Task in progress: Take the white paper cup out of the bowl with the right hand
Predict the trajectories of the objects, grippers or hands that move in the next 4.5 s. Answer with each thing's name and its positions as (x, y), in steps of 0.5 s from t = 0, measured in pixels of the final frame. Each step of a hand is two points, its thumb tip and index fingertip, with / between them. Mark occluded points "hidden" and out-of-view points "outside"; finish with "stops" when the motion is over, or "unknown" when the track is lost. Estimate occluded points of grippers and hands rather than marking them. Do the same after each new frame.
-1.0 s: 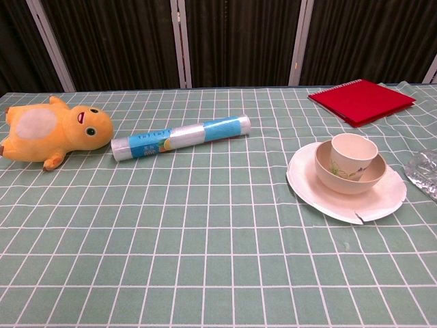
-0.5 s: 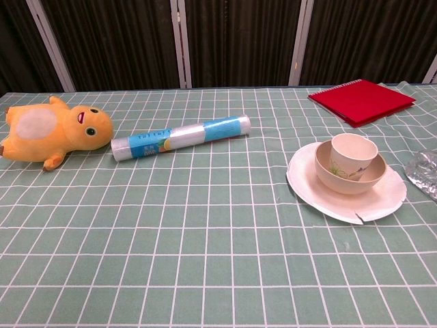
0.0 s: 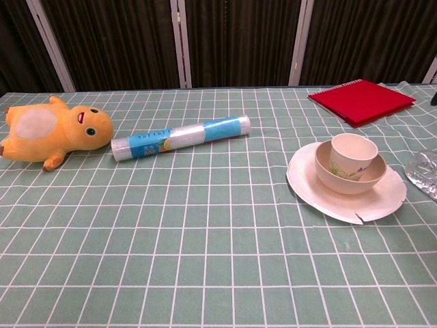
white paper cup: (352, 159) (352, 159) (352, 159) (351, 158) (346, 148) (327, 130) (284, 145) (265, 200) (264, 209) (265, 208)
right robot hand: outside (384, 168)/(377, 141) (367, 164)/(364, 143) (358, 164)/(358, 150) (352, 161)/(353, 153) (334, 144)/(335, 136) (294, 162)/(295, 154) (277, 219)/(273, 206) (294, 222)/(269, 179) (349, 202)/(309, 116)

